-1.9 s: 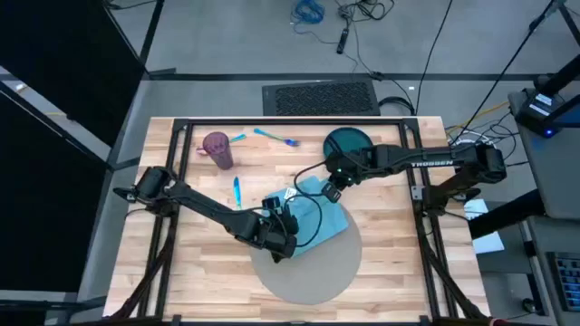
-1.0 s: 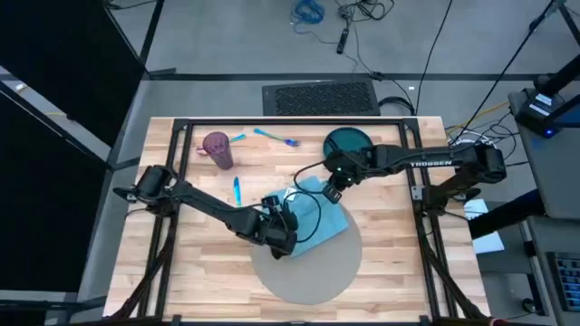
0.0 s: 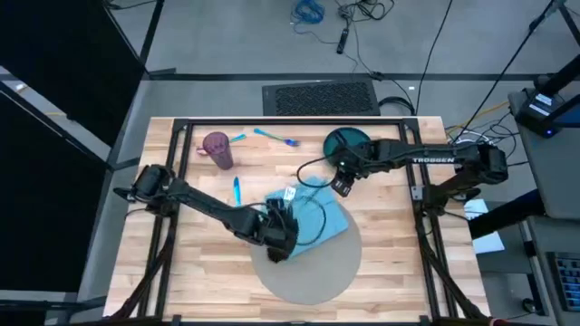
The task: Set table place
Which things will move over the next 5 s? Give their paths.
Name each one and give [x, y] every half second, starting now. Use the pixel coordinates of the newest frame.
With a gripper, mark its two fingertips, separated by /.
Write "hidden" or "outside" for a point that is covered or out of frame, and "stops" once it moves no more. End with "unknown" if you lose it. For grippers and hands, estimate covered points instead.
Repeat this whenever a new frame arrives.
left gripper: [269, 212]/[276, 209] [269, 209]/[277, 207] [270, 206]/[278, 206] [270, 203]/[279, 204] [270, 202]/[278, 202] [271, 201]/[277, 200] [271, 200]/[275, 198] [270, 200]/[275, 198] [271, 200]/[277, 198] [276, 207]/[287, 204] [274, 232]/[288, 230]
right gripper: [336, 181]/[329, 175] [337, 181]/[330, 175] [338, 182]/[330, 175] [339, 182]/[331, 176] [339, 182]/[331, 176] [340, 183]/[331, 176] [340, 183]/[332, 177] [340, 184]/[332, 178] [341, 185]/[333, 178] [341, 189]/[333, 182] [341, 213]/[338, 202]

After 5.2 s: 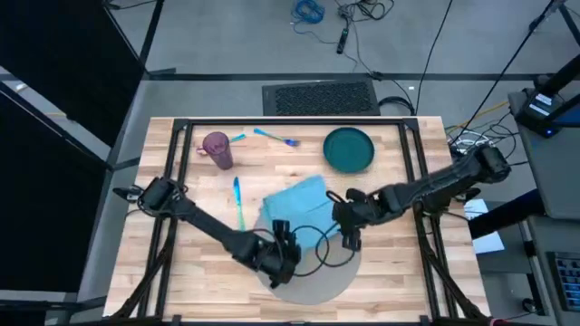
left gripper: [274, 242]/[289, 240] [276, 248]/[291, 248] [279, 253]/[293, 253] [282, 254]/[293, 254] [285, 254]/[293, 254] [288, 254]/[292, 254] [289, 254]/[292, 254] [288, 253]/[291, 253] [281, 250]/[285, 249] [275, 237]/[279, 237] [270, 230]/[274, 229]
right gripper: [342, 223]/[340, 210] [344, 227]/[342, 214] [344, 227]/[342, 215] [343, 227]/[341, 217] [342, 226]/[341, 219] [342, 226]/[341, 221] [342, 227]/[341, 224] [343, 229]/[342, 225] [339, 223]/[339, 220] [326, 206]/[325, 203] [320, 202]/[320, 198]

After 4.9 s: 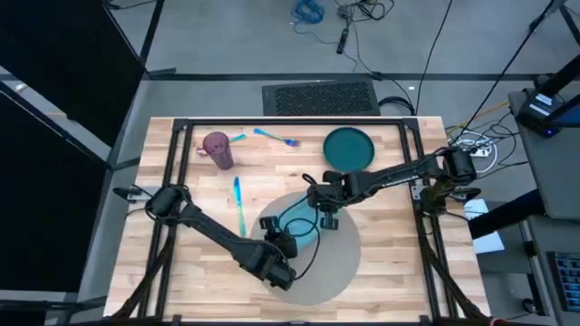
left gripper: [271, 231]/[275, 230] [267, 227]/[271, 226] [266, 225]/[272, 223] [264, 223]/[273, 220] [256, 220]/[269, 214] [265, 226]/[279, 221] [267, 219]/[282, 214] [259, 208]/[273, 202] [245, 208]/[259, 199] [265, 222]/[275, 214] [285, 217]/[290, 209]
right gripper: [320, 203]/[320, 199] [319, 198]/[319, 195] [319, 198]/[320, 193] [320, 198]/[321, 191] [326, 187]/[327, 176] [332, 206]/[333, 193] [337, 209]/[337, 197] [342, 213]/[340, 200] [339, 217]/[337, 205] [332, 223]/[329, 209] [332, 226]/[328, 214]

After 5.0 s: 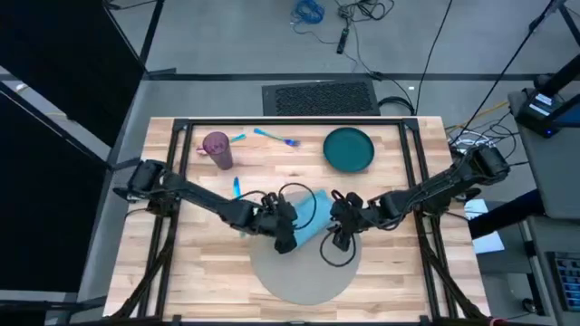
light blue cloth napkin: [304, 222] [304, 222] [303, 222] [301, 222] [294, 224] [287, 225] [275, 232] [260, 244] [245, 257] [239, 262] [238, 257]
round gray placemat: [306, 248] [305, 248] [305, 248] [304, 248] [300, 249] [301, 251] [303, 253] [305, 256] stops
left gripper: [285, 217]/[290, 209] [295, 218]/[296, 205] [295, 219]/[297, 210] [294, 220]/[296, 214] [288, 222]/[290, 217] [281, 222]/[283, 218] [271, 226]/[274, 222] [261, 234]/[264, 230] [251, 241]/[253, 238] [246, 244]/[250, 241] [244, 239]/[248, 236]
right gripper: [332, 226]/[328, 214] [332, 232]/[327, 221] stops

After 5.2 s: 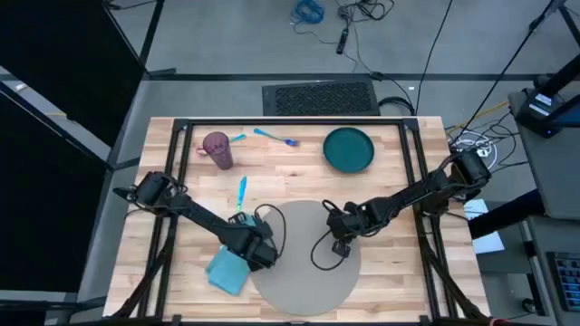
light blue cloth napkin: [237, 254] [231, 250] [231, 250] [231, 250] [231, 251] [233, 249] [235, 246] [235, 245] [231, 252] [229, 262] [229, 263]
left gripper: [243, 235]/[246, 233] [235, 230]/[238, 227] [232, 228]/[240, 224] [231, 239]/[238, 235] [229, 250]/[236, 246] [230, 255]/[236, 252] [230, 251]/[236, 247] [225, 248]/[232, 244] [222, 255]/[229, 251] [219, 263]/[226, 258] [221, 249]/[233, 243]

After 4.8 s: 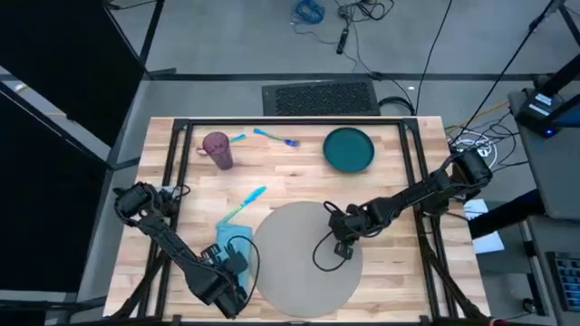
dark teal plate: [348, 149] [348, 149] [348, 149] [348, 149] [348, 149] [348, 149] [345, 155] [341, 160] [346, 184] [337, 229] [318, 261]
left gripper: [218, 262]/[228, 256] [224, 231]/[240, 222] [244, 195]/[256, 184] [265, 159]/[272, 146] [295, 149]/[291, 140] [302, 171]/[296, 162] [301, 178]/[296, 168] [301, 185]/[296, 175] [300, 203]/[297, 192] [293, 231]/[292, 218] [288, 242]/[288, 227]
right gripper: [333, 233]/[329, 225] [332, 225]/[328, 217] [350, 190]/[344, 182] [368, 155]/[360, 148] [372, 145]/[362, 137] [370, 149]/[361, 142] [364, 150]/[357, 145] [358, 152]/[353, 148] [364, 174]/[360, 171] [357, 221]/[354, 218] [337, 254]/[334, 250]

